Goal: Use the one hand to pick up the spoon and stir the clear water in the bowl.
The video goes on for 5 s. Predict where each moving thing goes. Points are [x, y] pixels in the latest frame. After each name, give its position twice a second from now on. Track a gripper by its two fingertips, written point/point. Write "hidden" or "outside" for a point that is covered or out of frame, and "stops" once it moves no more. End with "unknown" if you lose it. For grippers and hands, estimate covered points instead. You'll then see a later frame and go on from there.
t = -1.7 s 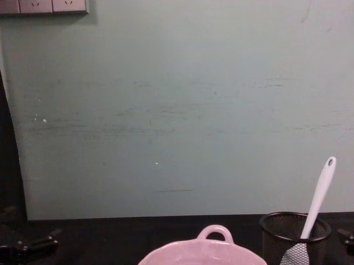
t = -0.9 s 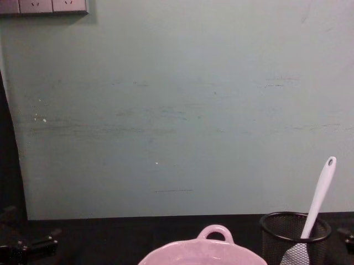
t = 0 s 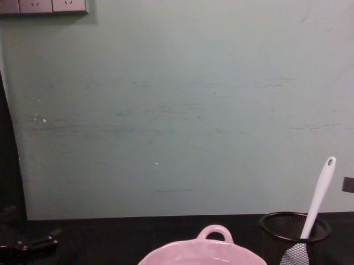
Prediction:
white spatula spoon: [308, 225] [308, 225] [308, 225] [308, 225] [309, 226] [311, 223] [312, 196] [305, 142] [248, 149] [221, 198] [213, 224]
robot's right gripper: [347, 185]/outside [318, 181]/[348, 200] [306, 175]/[335, 194] [309, 177]/[331, 192] [317, 183]/[325, 188] [320, 184]/[325, 187] [320, 152]/[324, 153] [310, 91]/[314, 91] [232, 87]/[237, 86] [209, 148]/[213, 146] [202, 184]/[206, 181]

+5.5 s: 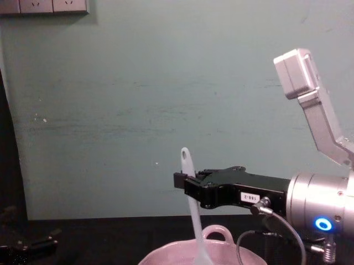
white spatula spoon: [198, 231] [226, 216] [249, 212] [250, 203] [215, 197] [208, 215] [207, 217] [207, 219] [206, 220] [204, 219] [203, 218]
robot's right gripper: [178, 179]/[183, 177] [208, 164]/[212, 161] [236, 158]/[241, 155] [244, 147]/[248, 144] [206, 149]/[211, 147] [207, 168]/[212, 165] [198, 183]/[203, 180] [177, 180]/[183, 177] [210, 171]/[215, 168] [198, 180]/[203, 176] [178, 179]/[184, 176]

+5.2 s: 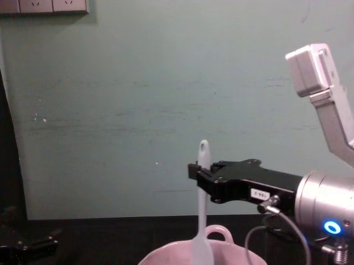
white spatula spoon: [202, 218] [218, 225] [194, 230] [208, 213] [211, 230] [216, 226] [221, 217] [217, 220] [190, 224] [207, 210] [213, 227]
robot's right gripper: [191, 170]/[197, 167] [212, 174]/[218, 171] [177, 178]/[183, 175] [203, 163]/[209, 160] [211, 175]/[217, 172] [169, 178]/[174, 175] [192, 162]/[197, 159] [207, 165]/[212, 162] [175, 171]/[181, 169] [192, 160]/[197, 158] [207, 173]/[213, 171]

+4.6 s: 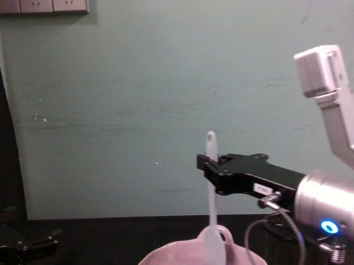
white spatula spoon: [213, 207] [213, 232] [193, 229] [214, 217] [221, 223] [190, 235] [223, 228] [232, 234] [205, 237] [196, 225] [214, 223]
robot's right gripper: [200, 160]/[206, 157] [202, 178]/[207, 175] [170, 173]/[176, 171] [205, 163]/[210, 161] [205, 179]/[210, 176] [165, 182]/[172, 179] [207, 170]/[213, 167] [218, 179]/[224, 176] [191, 182]/[197, 179] [172, 174]/[179, 172] [208, 170]/[214, 167]

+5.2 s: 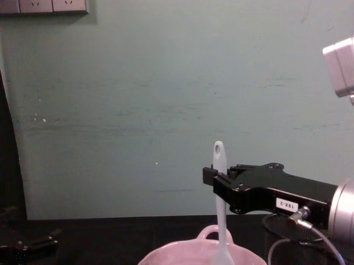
white spatula spoon: [222, 226] [190, 235] [215, 211] [229, 184] [275, 155] [308, 164] [311, 198] [309, 218] [309, 221] stops
robot's right gripper: [208, 173]/[213, 170] [177, 181]/[183, 179] [201, 164]/[207, 161] [216, 145]/[222, 143] [269, 87]/[274, 88] [322, 106]/[326, 108] [309, 147]/[314, 149] [309, 168]/[313, 169] [309, 168]/[314, 170] [308, 172]/[312, 174] [303, 170]/[313, 174]

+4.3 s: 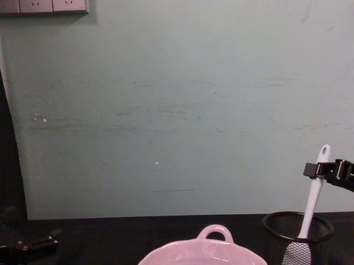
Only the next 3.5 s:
robot's right gripper: [308, 169]/[313, 171] [307, 172]/[311, 174] [298, 168]/[316, 176] [295, 168]/[326, 176] [315, 171]/[351, 159] outside outside outside

